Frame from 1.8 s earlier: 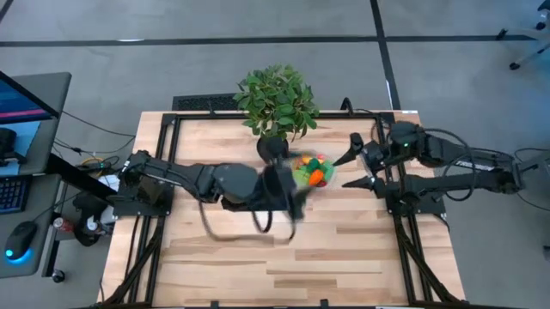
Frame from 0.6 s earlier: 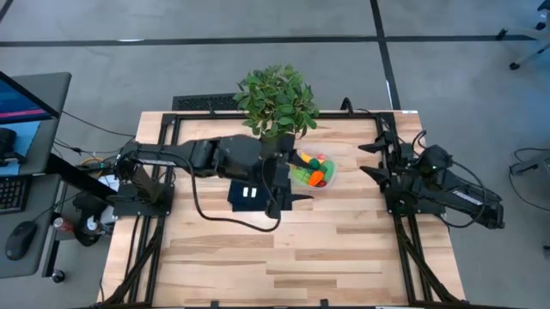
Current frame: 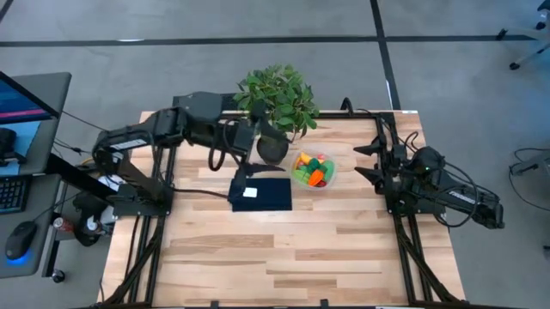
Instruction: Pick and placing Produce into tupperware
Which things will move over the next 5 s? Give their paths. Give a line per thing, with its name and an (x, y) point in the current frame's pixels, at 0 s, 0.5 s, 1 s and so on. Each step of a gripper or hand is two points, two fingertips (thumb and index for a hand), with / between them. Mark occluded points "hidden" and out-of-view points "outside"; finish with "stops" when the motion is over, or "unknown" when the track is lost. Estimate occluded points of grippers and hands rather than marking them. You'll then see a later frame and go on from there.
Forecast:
robot's left gripper: (293, 142)/(286, 168) (259, 112)/(260, 139) (214, 118)/(215, 145) (199, 142)/(198, 163) (195, 146)/(194, 166) (206, 160)/(204, 181) (200, 160)/(198, 181) (201, 170)/(198, 191) (195, 168)/(194, 189) (206, 158)/(207, 176) (213, 168)/(211, 185)

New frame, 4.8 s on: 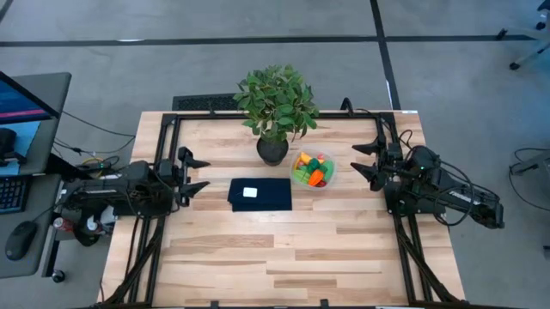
robot's left gripper: (210, 164)/(210, 181) (215, 172)/(214, 188) stops
robot's right gripper: (350, 163)/(352, 147) (348, 167)/(349, 152) (347, 167)/(349, 153) (347, 169)/(349, 154) (348, 175)/(348, 159) (347, 178)/(347, 162) (345, 183)/(344, 166) (344, 189)/(342, 172) (344, 189)/(342, 172) (343, 196)/(340, 177) (343, 196)/(340, 178)

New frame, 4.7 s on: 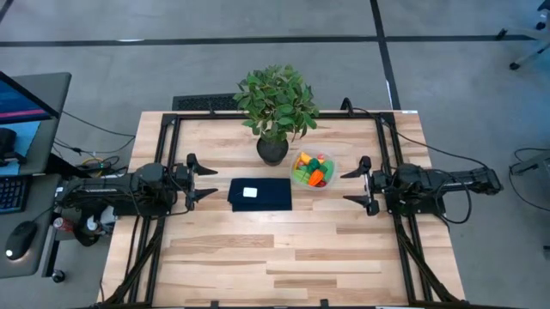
human hand: outside outside outside outside outside outside outside outside outside (1, 274)/(13, 263) (1, 247)/(17, 232)

